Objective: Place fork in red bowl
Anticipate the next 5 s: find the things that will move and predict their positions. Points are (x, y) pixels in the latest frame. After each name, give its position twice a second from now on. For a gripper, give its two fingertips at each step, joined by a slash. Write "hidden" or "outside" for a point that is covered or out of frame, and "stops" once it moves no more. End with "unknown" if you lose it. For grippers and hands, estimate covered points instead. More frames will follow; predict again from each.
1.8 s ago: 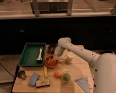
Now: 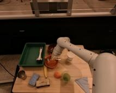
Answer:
metal fork: (54, 59) (53, 60) (54, 60) (55, 60) stops
robot's right gripper: (52, 60)/(52, 59) (52, 61)/(51, 59) (53, 63)/(51, 56) (54, 65)/(51, 55) stops

